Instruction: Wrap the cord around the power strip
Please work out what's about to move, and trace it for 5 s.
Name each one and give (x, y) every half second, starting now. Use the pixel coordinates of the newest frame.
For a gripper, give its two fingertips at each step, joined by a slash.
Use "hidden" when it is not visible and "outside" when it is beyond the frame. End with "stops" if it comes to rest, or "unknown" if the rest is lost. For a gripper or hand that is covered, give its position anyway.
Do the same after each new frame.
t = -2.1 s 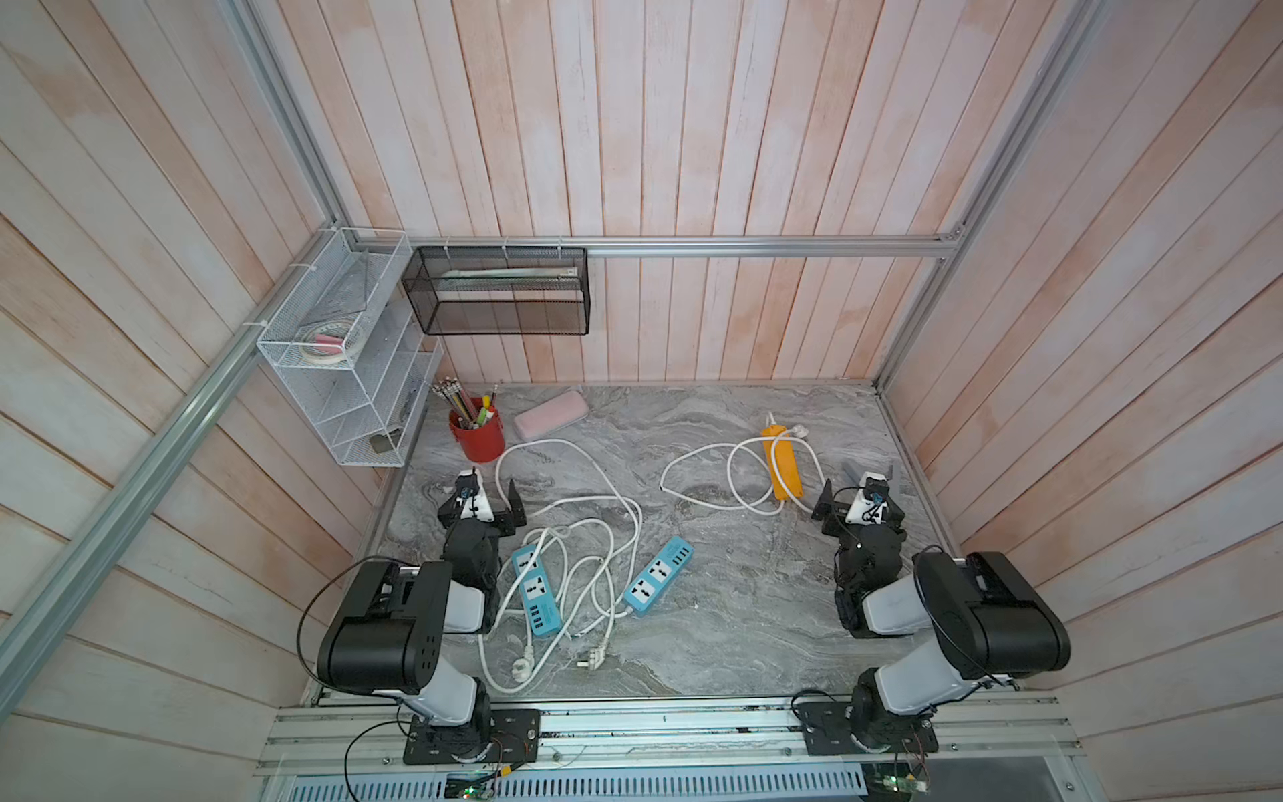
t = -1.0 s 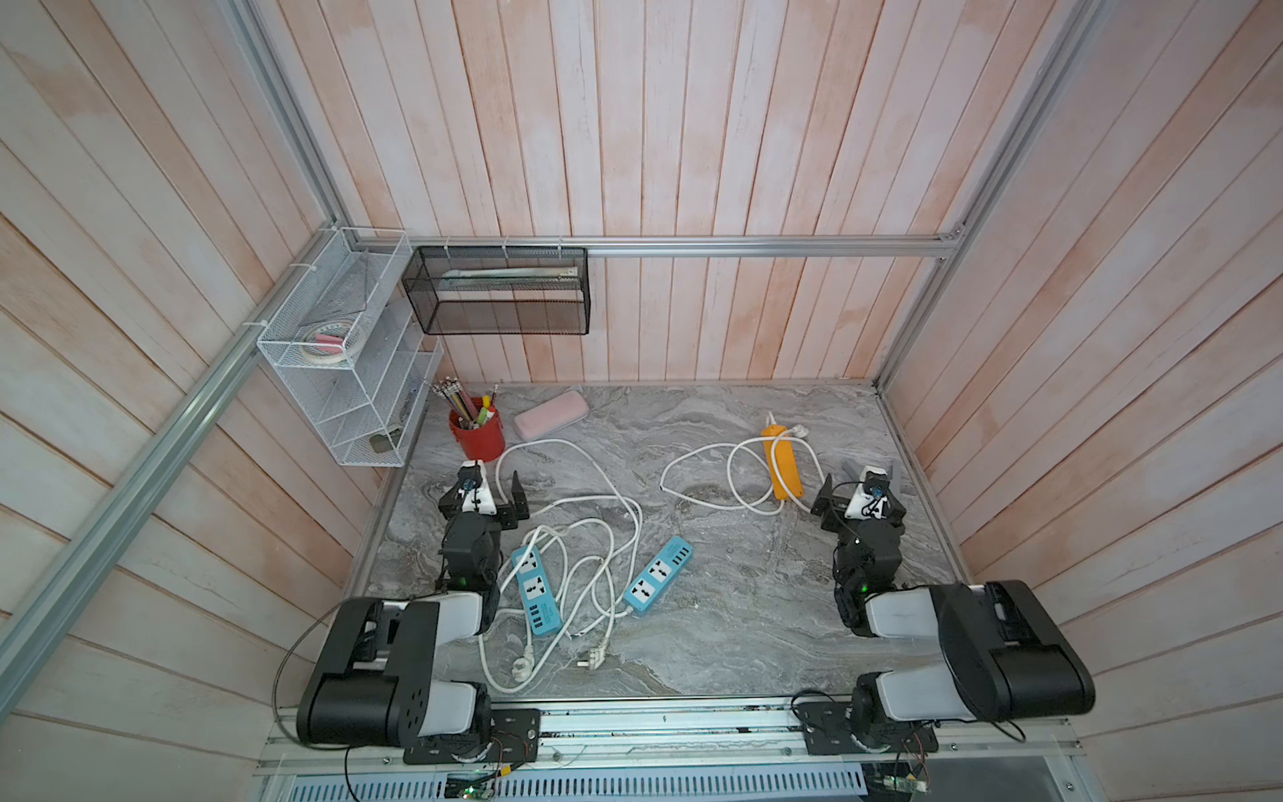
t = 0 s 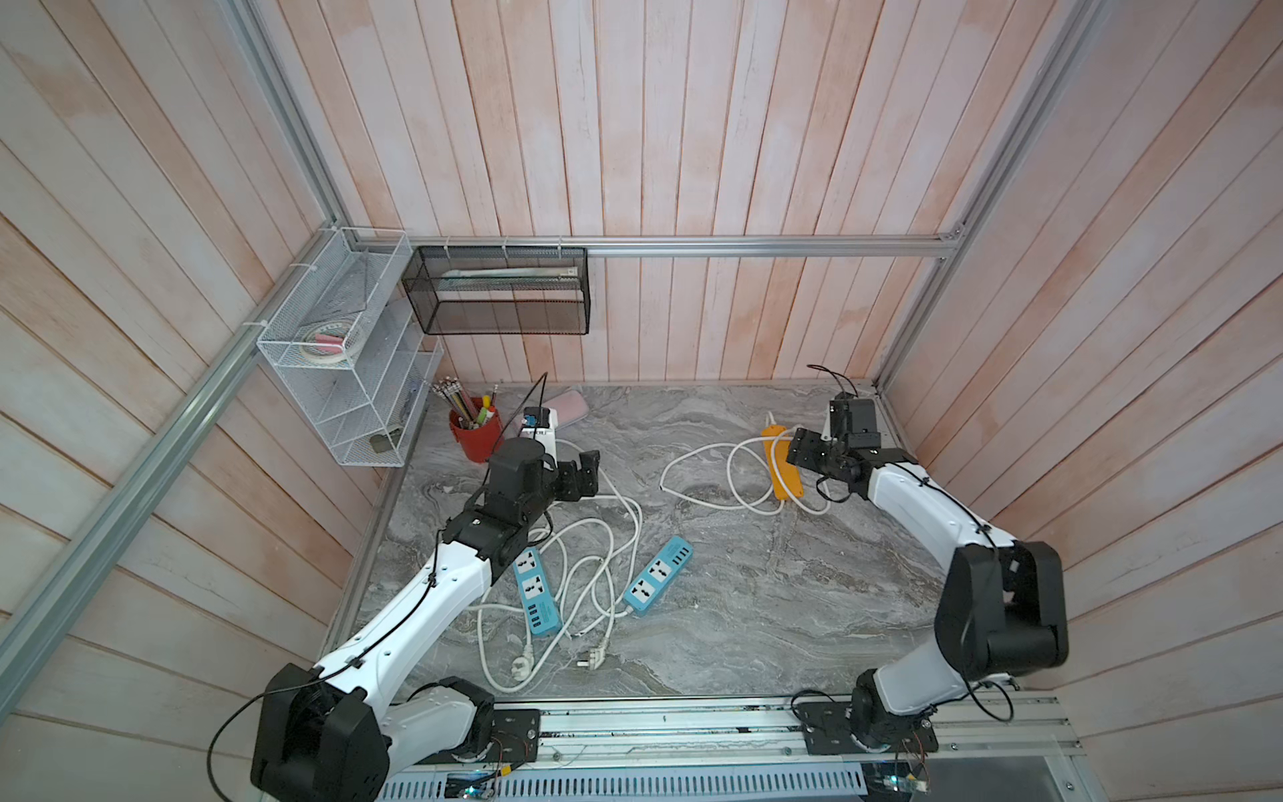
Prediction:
orange power strip: (782, 463) (782, 463) (765, 447) (748, 432) (742, 445) (736, 450) (736, 452) (706, 431) (688, 429) (704, 443) (710, 440)
white cord of the orange power strip: (740, 473) (744, 473) (734, 461) (715, 448) (700, 453) (696, 454) (696, 455) (696, 473) (701, 496) stops
robot's left gripper: (548, 454)/(596, 455) (568, 452)/(611, 453) (596, 432)/(634, 434) (687, 453)/(715, 457) (707, 398)/(736, 403) (711, 415)/(741, 420) (727, 414)/(743, 414) (696, 390)/(716, 391) (680, 389)/(703, 390) (696, 403)/(719, 403) (679, 396)/(709, 396)
robot's right gripper: (794, 447)/(829, 459) (767, 452)/(801, 459) (747, 438)/(765, 444) (736, 419)/(739, 424) (721, 440)/(723, 439) (718, 444)/(718, 443) (720, 444)/(719, 442) (741, 454)/(747, 459) (743, 433)/(772, 440) (694, 426)/(709, 427) (708, 433)/(716, 435)

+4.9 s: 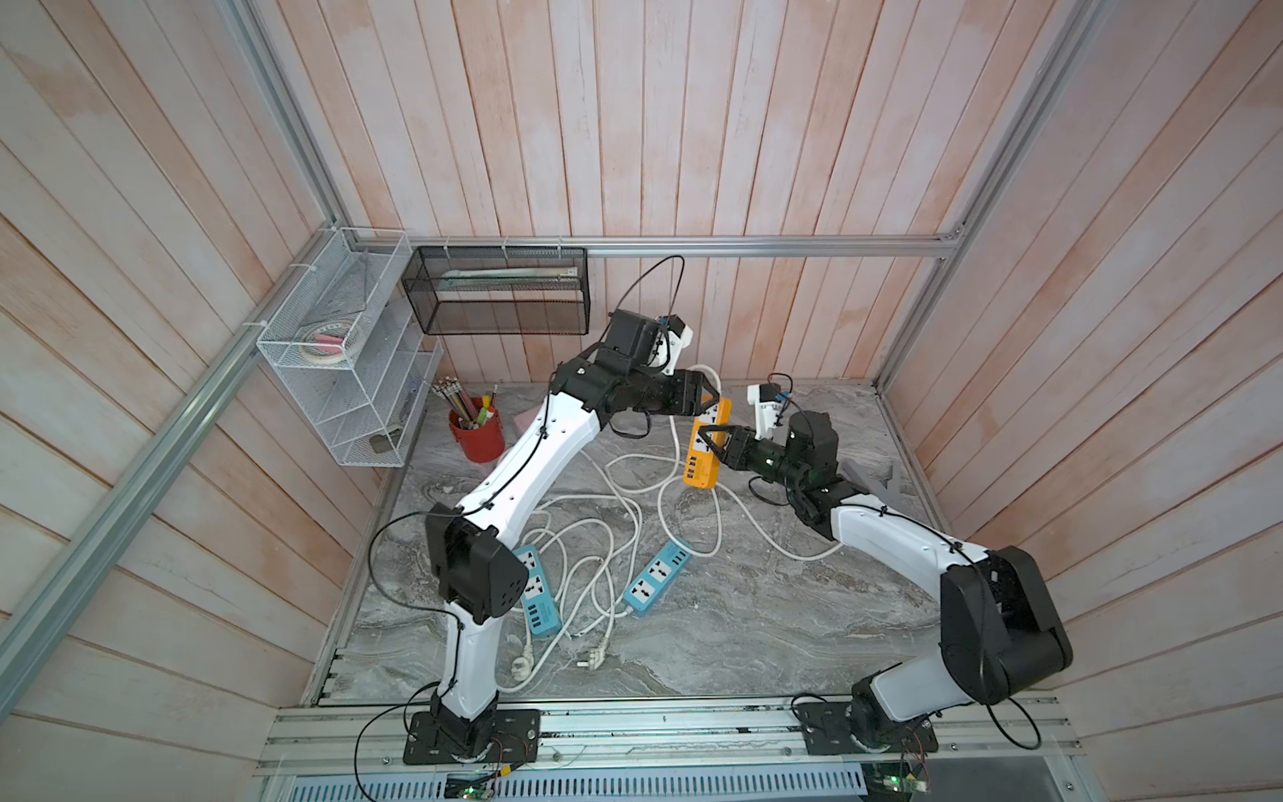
orange power strip: (708, 443) (722, 421) (724, 417) (719, 409) (716, 392) (721, 375) (709, 366) (672, 360) (657, 426) (677, 464) (696, 454)
white cord of the orange power strip: (708, 499) (720, 483) (720, 480) (720, 478) (720, 472) (723, 463) (730, 468) (743, 482) (759, 505) (763, 503) (766, 496)
robot's left gripper: (688, 397)/(717, 397) (673, 450)/(697, 444) (705, 444)/(719, 442) (718, 438)/(724, 438) (705, 409)/(713, 409) (714, 406)/(724, 407) (714, 402)/(724, 403) (655, 369)/(669, 372) (622, 432)/(633, 441) (653, 485)/(659, 500) (676, 469)/(682, 484)
robot's right gripper: (701, 429)/(709, 430) (722, 410)/(722, 411) (725, 404)/(722, 406) (723, 395)/(719, 396) (741, 424)/(745, 433) (659, 423)/(682, 428) (660, 396)/(669, 400) (697, 434)/(700, 433) (696, 434)/(698, 432) (689, 385)/(691, 382) (689, 413)/(715, 394)

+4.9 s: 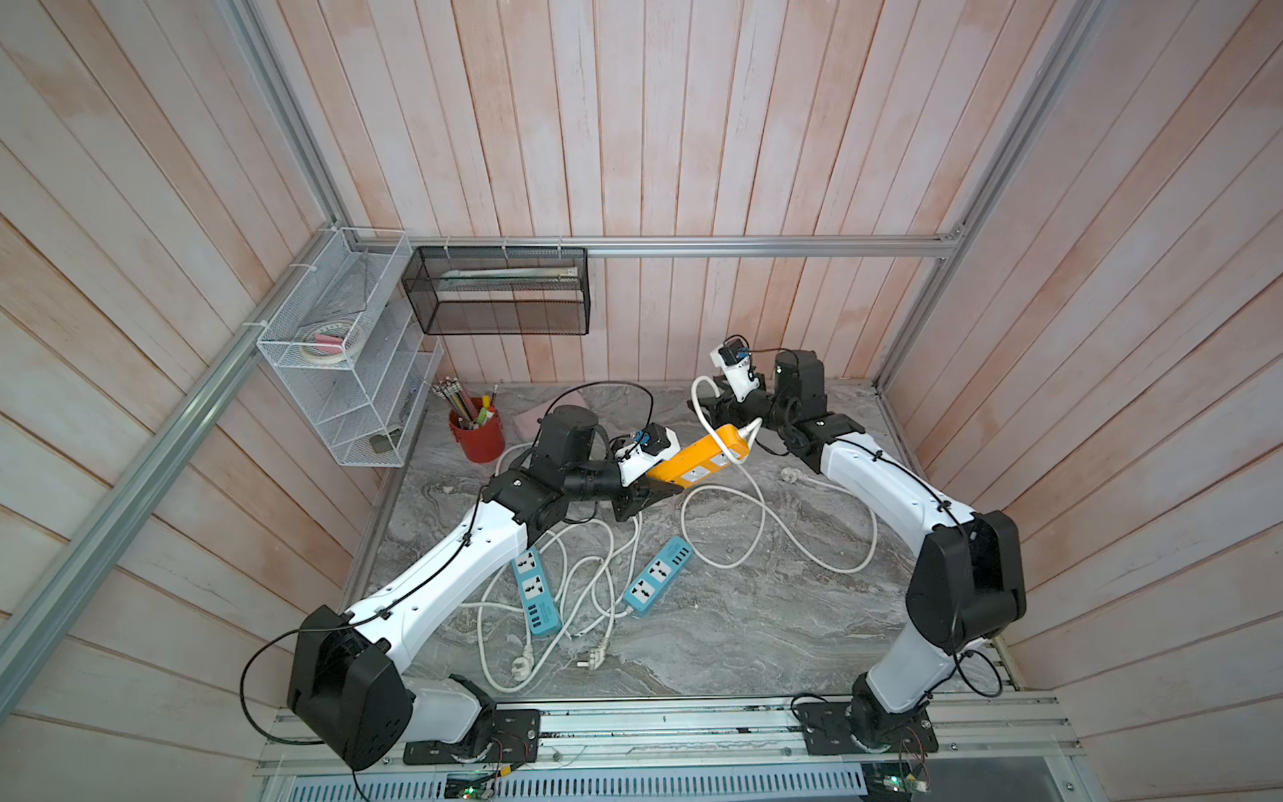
orange power strip: (696, 459) (696, 431) (666, 397) (603, 387) (658, 435) (684, 461) (702, 448) (674, 413) (618, 380) (640, 417) (677, 456)
white cord of the orange power strip: (766, 497) (766, 493) (756, 483) (746, 487) (758, 475) (764, 477) (754, 471) (737, 460) (714, 465) (727, 467) (749, 473)
robot's left gripper: (675, 472)/(681, 488) (677, 450)/(685, 465) (652, 420)/(662, 430) (585, 415)/(598, 421) (629, 454)/(639, 465) (663, 476)/(670, 490) (690, 466)/(694, 482) (671, 432)/(677, 445) (591, 392)/(603, 399) (587, 418)/(599, 426) (662, 485)/(668, 499)
robot's right gripper: (690, 402)/(714, 381) (695, 435)/(724, 422) (709, 443)/(713, 442) (722, 444)/(725, 443) (695, 361)/(697, 358) (683, 375)/(684, 372) (679, 428)/(692, 417) (680, 427)/(685, 424) (694, 453)/(696, 452) (704, 422)/(706, 420) (712, 373)/(714, 371)

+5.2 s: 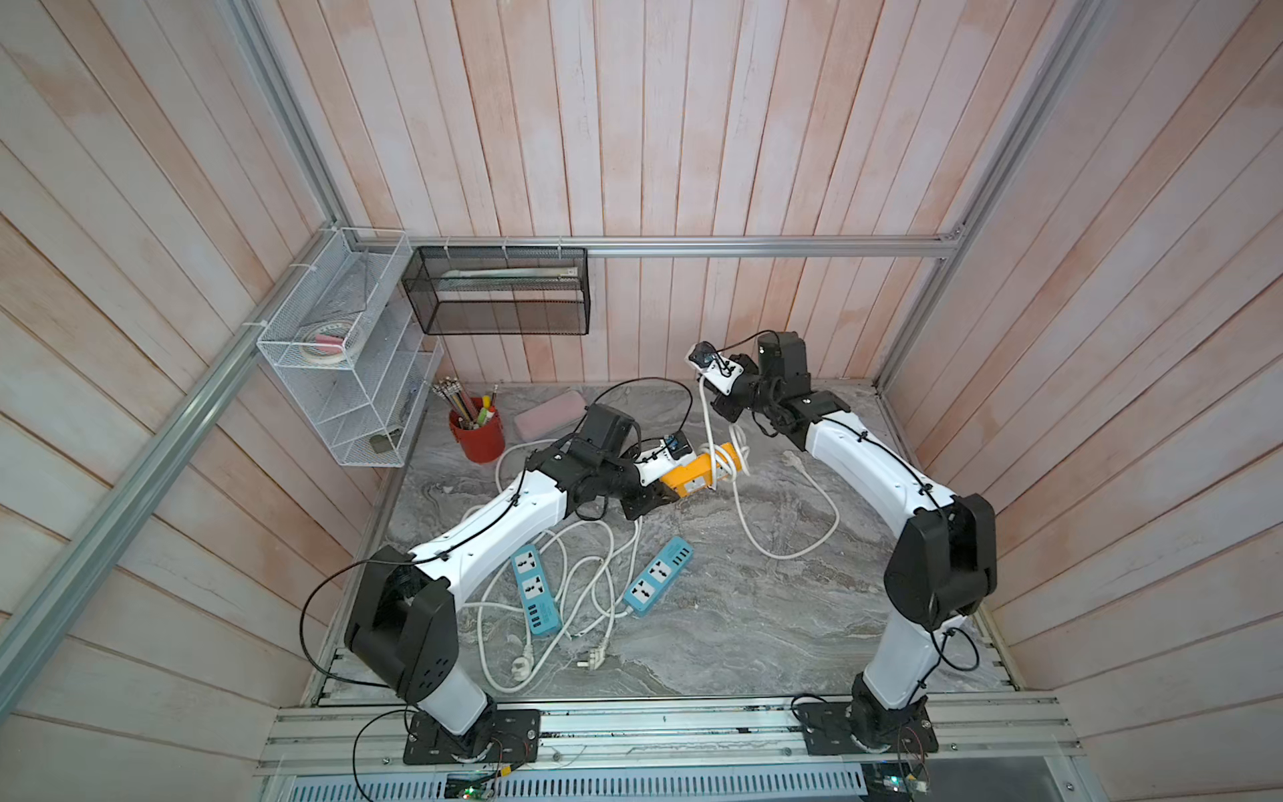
orange power strip: (696, 473) (708, 481) (692, 479) (732, 507) (730, 469) (708, 412) (657, 376) (639, 408) (689, 463) (711, 476) (706, 449)
white cord of the orange power strip: (760, 477) (760, 481) (760, 477) (758, 465) (762, 447) (740, 405) (695, 387) (690, 419) (725, 450) (734, 460) (727, 451)
robot's left gripper: (672, 487)/(678, 501) (683, 494)/(688, 507) (668, 490)/(673, 503) (706, 520)/(709, 534) (714, 485)/(717, 499) (700, 433)/(706, 447) (624, 381)/(638, 389) (609, 422)/(621, 431) (669, 476)/(675, 490) (688, 491)/(692, 506) (692, 461)/(696, 477)
robot's right gripper: (701, 379)/(702, 377) (690, 428)/(704, 413) (726, 401)/(752, 389) (700, 364)/(714, 355) (680, 433)/(700, 424) (686, 448)/(697, 444) (707, 461)/(709, 460) (682, 410)/(683, 408) (675, 362)/(676, 360) (671, 406)/(680, 389) (670, 427)/(683, 414)

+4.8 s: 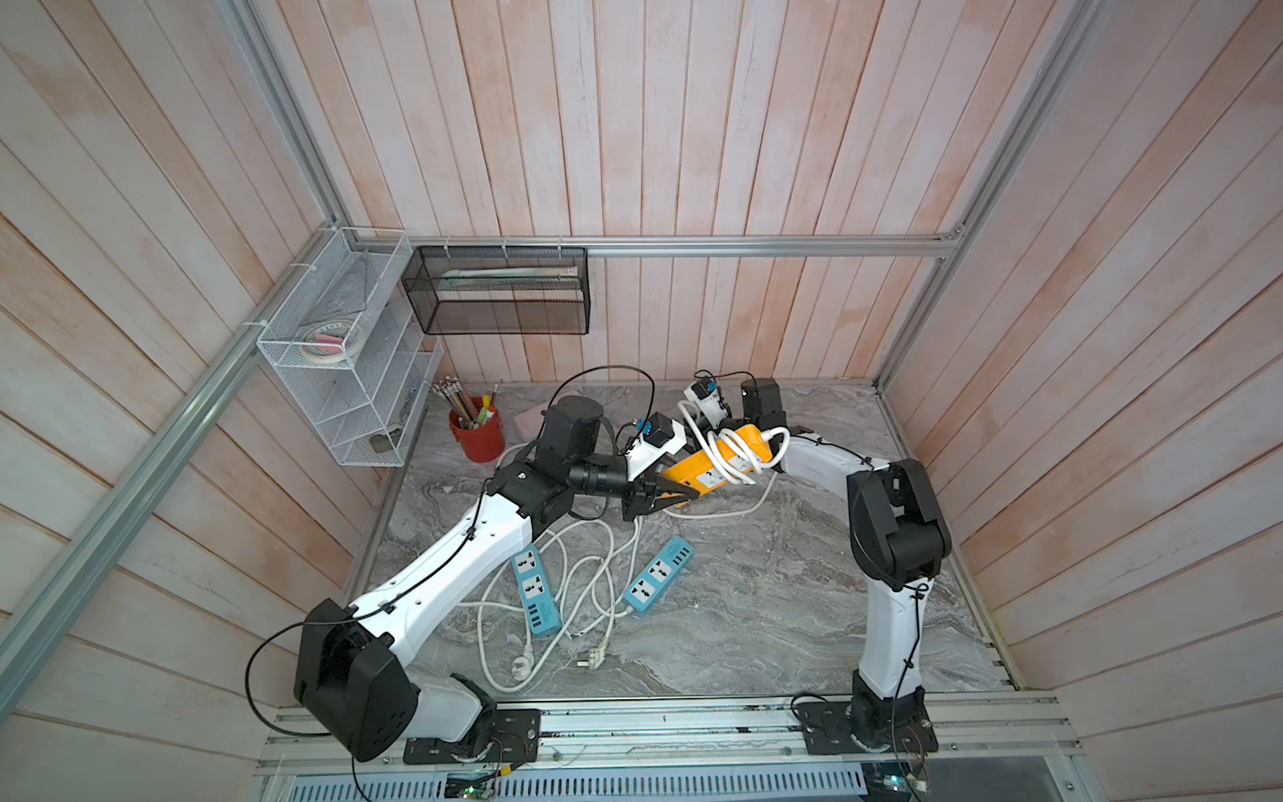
orange power strip: (716, 463) (686, 420) (670, 405) (671, 422) (671, 440) (699, 473) (709, 454) (691, 426) (627, 376) (604, 394) (667, 450)
white cord of the orange power strip: (734, 457) (713, 438) (704, 432) (708, 444) (713, 455) (730, 468) (731, 454) (718, 437) (671, 411) (663, 423) (698, 447)
robot's left gripper: (693, 478)/(697, 494) (689, 452)/(694, 467) (608, 400)/(620, 408) (576, 406)/(589, 411) (631, 447)/(641, 457) (679, 489)/(684, 502) (688, 471)/(693, 484) (677, 448)/(684, 458) (613, 394)/(624, 399) (579, 408)/(592, 413) (637, 460)/(646, 470)
robot's right gripper: (670, 438)/(683, 424) (657, 415)/(666, 409) (696, 432)/(698, 431) (709, 438)/(711, 436) (691, 385)/(692, 383) (689, 389)/(690, 388) (689, 408)/(707, 396) (684, 428)/(696, 426) (691, 456)/(692, 456) (688, 458)/(689, 457) (700, 388)/(701, 387)

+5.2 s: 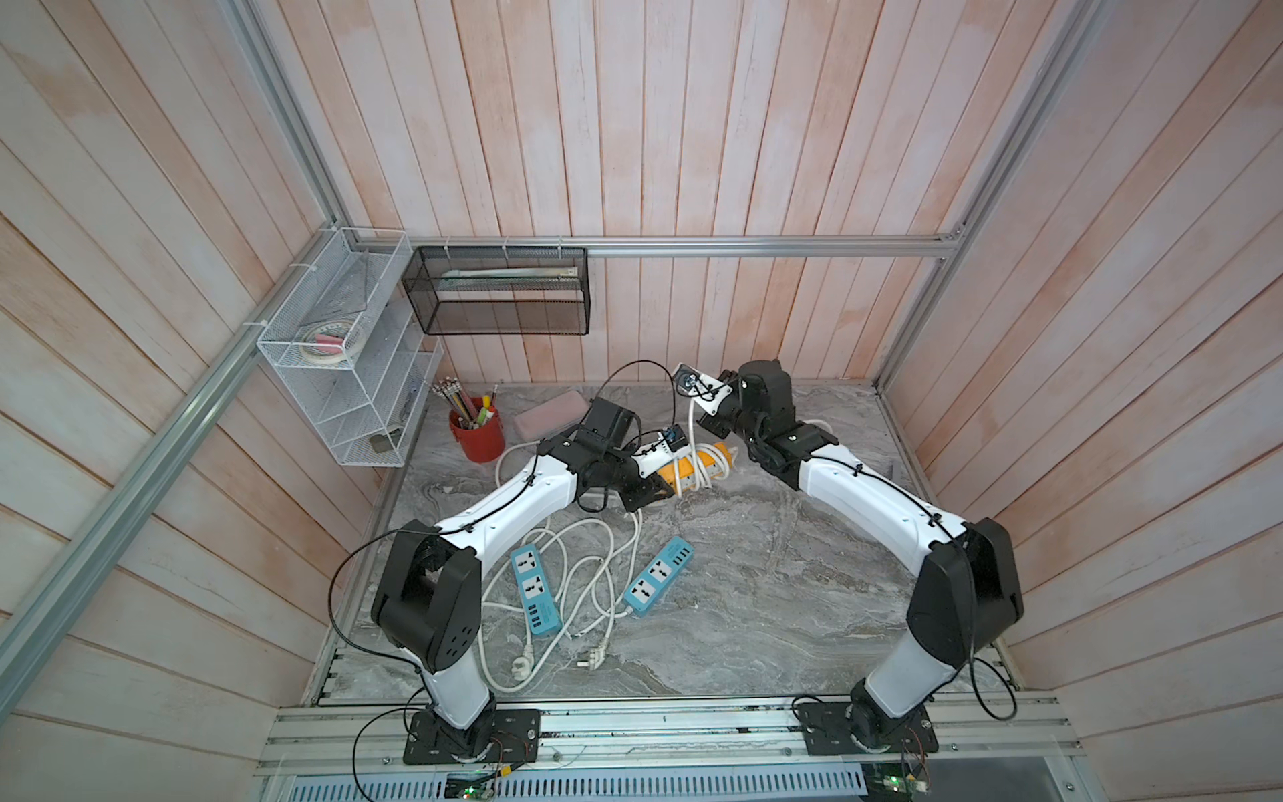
orange power strip: (688, 469) (706, 479) (700, 455) (663, 421) (613, 394) (569, 383) (576, 402) (662, 448) (695, 478) (700, 474) (698, 457)
white cord of the orange power strip: (710, 455) (720, 469) (714, 445) (680, 415) (630, 393) (586, 389) (598, 408) (673, 435) (703, 466) (709, 465) (708, 449)
robot's left gripper: (664, 482)/(671, 495) (681, 494)/(685, 507) (679, 474)/(682, 487) (650, 440)/(658, 451) (582, 410)/(593, 414) (568, 404)/(579, 405) (563, 430)/(576, 432) (647, 473)/(654, 484) (671, 501)/(674, 513) (682, 489)/(684, 502) (674, 466)/(678, 479)
robot's right gripper: (699, 384)/(700, 383) (671, 410)/(679, 398) (685, 435)/(702, 422) (703, 457)/(710, 453) (699, 468)/(700, 466) (673, 480)/(675, 478) (664, 455)/(666, 453) (677, 369)/(679, 367) (668, 413)/(672, 406) (654, 446)/(661, 439) (645, 443)/(648, 441)

